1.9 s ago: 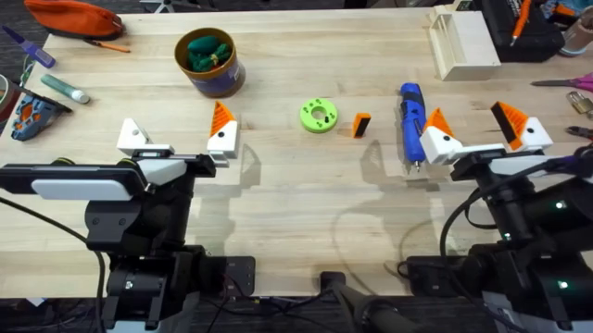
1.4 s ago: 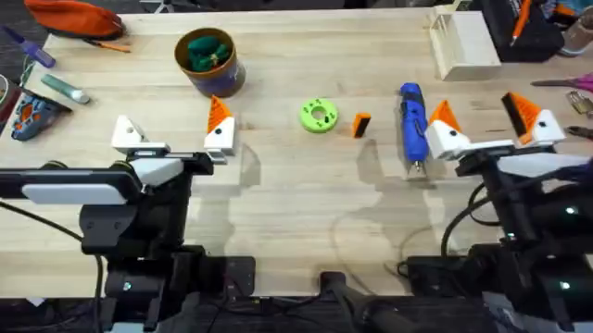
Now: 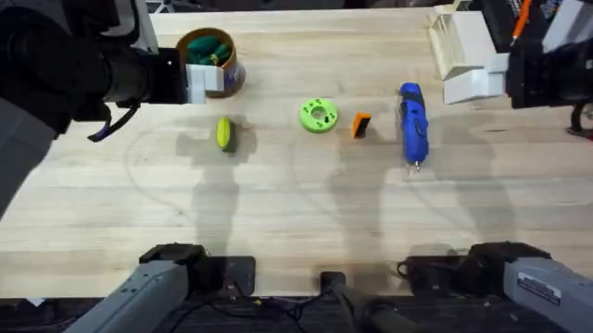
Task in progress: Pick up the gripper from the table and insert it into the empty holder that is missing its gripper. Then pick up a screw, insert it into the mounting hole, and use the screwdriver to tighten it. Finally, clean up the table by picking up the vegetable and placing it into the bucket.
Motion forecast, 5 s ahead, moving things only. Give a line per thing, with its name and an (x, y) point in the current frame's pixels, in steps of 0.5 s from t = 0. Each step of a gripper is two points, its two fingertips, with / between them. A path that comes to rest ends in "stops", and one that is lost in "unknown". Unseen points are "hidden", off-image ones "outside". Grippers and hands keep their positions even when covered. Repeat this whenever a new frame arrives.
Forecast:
left gripper: (132, 82)/(213, 87) (152, 89)/(222, 102) (175, 113)/(234, 120) (185, 124)/(236, 129) (198, 124)/(227, 130) (204, 123)/(223, 130) (192, 100)/(228, 113) (154, 70)/(232, 82) (130, 59)/(226, 71) (115, 61)/(213, 72) (114, 58)/(218, 69)

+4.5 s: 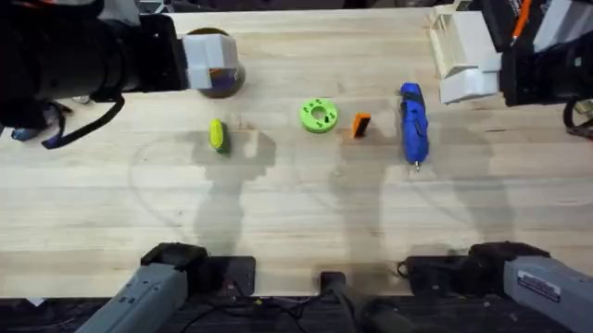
left gripper: (115, 61)/(213, 72) (114, 58)/(218, 69) (114, 56)/(223, 66) (118, 58)/(230, 69) (141, 79)/(246, 93) (168, 91)/(268, 117) (214, 103)/(297, 153) (229, 117)/(302, 166) (247, 130)/(309, 190) (258, 138)/(313, 207) (259, 140)/(314, 210)

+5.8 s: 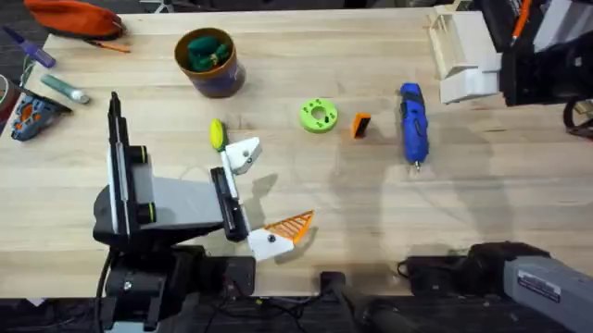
right gripper: (454, 94)/(524, 93) (454, 94)/(524, 93) (454, 94)/(524, 93) (414, 103)/(482, 100) (366, 120)/(426, 117) (353, 127)/(406, 122) (347, 129)/(397, 125) (343, 128)/(387, 128) (347, 122)/(379, 123) (350, 123)/(376, 124) (353, 124)/(373, 125)

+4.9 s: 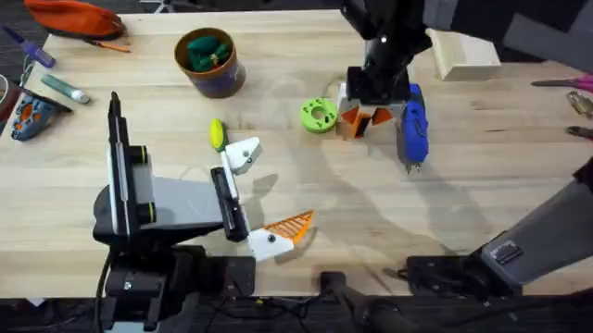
orange gripper fingertip: (360, 125) (361, 124) (361, 124) (359, 101) (351, 78) (333, 92) (323, 121) (320, 126) (320, 129) (315, 146) (310, 153)
right gripper: (352, 124)/(373, 125) (355, 124)/(370, 125) (357, 125)/(367, 126) (355, 101)/(364, 105) (349, 76)/(358, 83) (336, 89)/(342, 100) (331, 122)/(336, 129) (333, 129)/(336, 135) (333, 133)/(336, 138) (327, 146)/(330, 152) (323, 152)/(327, 157)

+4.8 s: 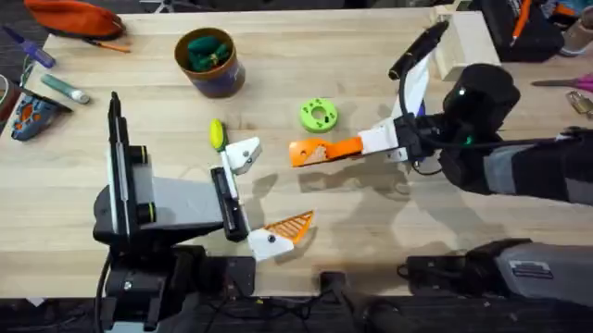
orange gripper fingertip: (311, 153) (308, 154) (296, 154) (291, 154) (285, 155) (280, 155) (279, 155) (278, 155) (276, 154) (273, 153) (270, 153)
right gripper: (324, 151)/(328, 156) (321, 153)/(324, 158) (309, 150)/(313, 156) (304, 151)/(308, 158) (298, 151)/(303, 159) (294, 152)/(298, 160) (292, 152)/(297, 160) (291, 151)/(296, 160) (289, 150)/(294, 159) (286, 149)/(291, 158) (283, 148)/(288, 158)

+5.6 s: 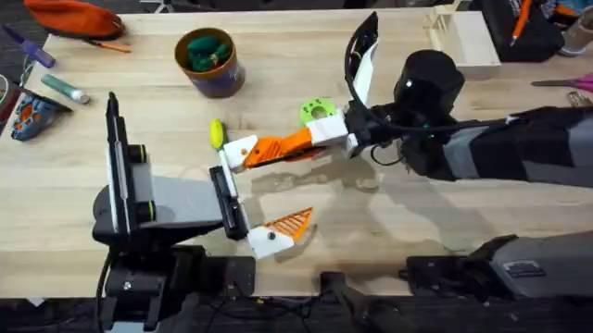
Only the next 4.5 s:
right gripper: (279, 147)/(284, 157) (276, 148)/(282, 159) (272, 148)/(279, 159) (269, 148)/(276, 159) (266, 147)/(273, 158) (264, 147)/(272, 157) (262, 145)/(273, 155) (261, 142)/(275, 153) (260, 140)/(277, 152) (258, 133)/(280, 149)

